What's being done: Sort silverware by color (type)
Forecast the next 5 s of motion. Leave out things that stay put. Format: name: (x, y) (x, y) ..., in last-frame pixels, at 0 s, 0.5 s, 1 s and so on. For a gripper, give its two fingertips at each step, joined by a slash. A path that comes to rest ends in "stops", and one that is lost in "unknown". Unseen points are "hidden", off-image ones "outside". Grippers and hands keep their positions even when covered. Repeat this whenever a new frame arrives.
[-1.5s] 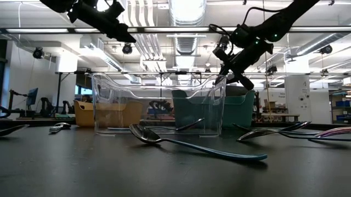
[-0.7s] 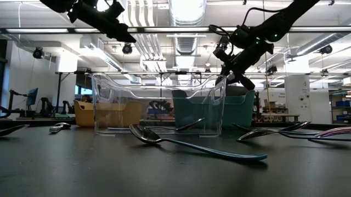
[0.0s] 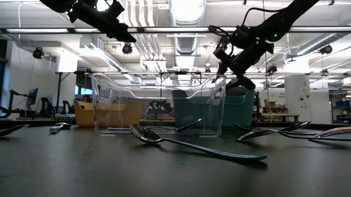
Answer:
robot's left gripper: (130, 39)/(134, 41) (130, 39)/(134, 41) (130, 39)/(134, 41) (128, 41)/(132, 40) (134, 24)/(136, 19) (136, 4)/outside (140, 1)/outside outside (142, 5)/(140, 1) (140, 23)/(140, 23) (133, 43)/(133, 44)
robot's right gripper: (212, 84)/(219, 91) (214, 83)/(222, 89) (220, 82)/(228, 87) (212, 72)/(219, 77) (203, 42)/(207, 50) (217, 39)/(220, 51) (257, 65)/(260, 74) (276, 105)/(274, 108) (270, 120)/(267, 121) (271, 134)/(269, 133) (272, 147)/(271, 144)

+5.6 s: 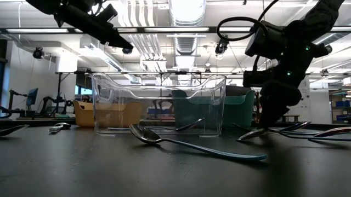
dark metal spoon: (269, 131) (269, 131) (270, 116) (257, 91) (234, 57) (192, 42) (159, 45) (141, 52) (129, 58) (122, 60) (114, 65)
robot's left gripper: (130, 47)/(131, 47) (130, 48)/(132, 47) (130, 48)/(132, 46) (131, 47)/(133, 44) (133, 43)/(133, 39) (125, 17)/(125, 12) (114, 8)/(113, 4) (109, 7)/(109, 3) (100, 3)/outside outside outside
robot's right gripper: (265, 144)/(265, 143) (264, 141)/(264, 141) (255, 116)/(255, 116) (243, 91)/(243, 91) (222, 53)/(222, 53) (181, 38)/(181, 38) (147, 40)/(147, 40) (133, 48)/(133, 48) (122, 53)/(122, 53) (114, 53)/(114, 54) (108, 56)/(108, 56)

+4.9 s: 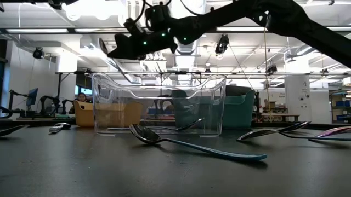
dark metal spoon: (115, 62) (111, 79) (111, 81) (113, 82) (114, 82) (114, 82) (114, 82) (114, 82) (111, 85) (106, 90) (103, 99)
robot's left gripper: outside outside (96, 7)/(97, 3) (103, 56)/(108, 52) (94, 58)/(100, 55) (98, 63)/(104, 61) (96, 66)/(102, 64) (98, 67)/(99, 67) (97, 70)/(97, 70) (94, 78)/(94, 78) (92, 85)/(92, 85)
robot's right gripper: (109, 54)/(109, 54) (105, 70)/(105, 70) (105, 73)/(105, 73) (108, 74)/(108, 74) (108, 74)/(108, 74) (108, 74)/(108, 74) (108, 74)/(108, 74) (108, 74)/(108, 74) (107, 74)/(109, 74) (112, 71)/(114, 71) (121, 50)/(122, 50)

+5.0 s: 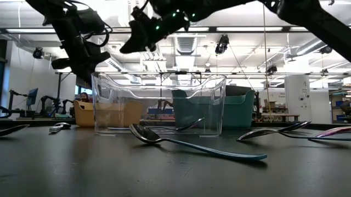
robot's left gripper: (92, 85)/(92, 85) (91, 87)/(91, 87) (89, 90)/(89, 90) (89, 90)/(91, 90) (90, 90)/(92, 90) (120, 61)/(121, 61) (138, 31)/(138, 30) (136, 39)/(136, 39) (131, 30)/(131, 30) (128, 20)/(128, 20) (126, 10)/(126, 10)
robot's right gripper: (121, 50)/(122, 50) (135, 27)/(136, 28) (140, 21)/(140, 22) (139, 21)/(140, 22) (140, 22)/(141, 23) (150, 34)/(151, 36) (168, 30)/(168, 33) (199, 35)/(200, 39) (238, 36)/(238, 40) (294, 47)/(294, 51) outside

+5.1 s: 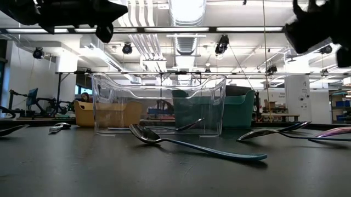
iridescent purple spoon: (349, 132) (349, 132) (348, 132) (347, 132) (345, 131) (341, 128) (331, 109) (292, 69) (252, 30) (216, 20) (198, 9)
robot's left gripper: (126, 10)/(126, 10) (126, 10)/(126, 10) (126, 10)/(126, 10) (126, 10)/(126, 10) (126, 10)/(126, 10) (126, 10)/(126, 10) (126, 9)/(126, 9) (127, 8)/(127, 8) (127, 3)/(127, 3) (128, 2)/(128, 2) outside
robot's right gripper: outside outside outside outside outside outside outside (294, 52)/(294, 52) (233, 25)/(233, 26) (201, 9)/(201, 9) outside

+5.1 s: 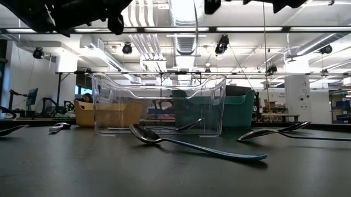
iridescent purple spoon: (195, 7) (183, 4) (177, 3) (177, 3) (177, 3) (177, 5) (177, 11) (178, 17) (167, 39) (164, 42) (169, 35)
robot's left gripper: outside outside (166, 5)/outside (183, 4)/outside outside outside (180, 2)/(180, 2) (167, 28)/(167, 28) (144, 42)/(144, 42) (143, 40)/(143, 40) (149, 33)/(149, 33)
robot's right gripper: outside outside outside outside outside outside outside outside (186, 3)/(188, 10) (195, 28)/(198, 36) (189, 38)/(192, 45)

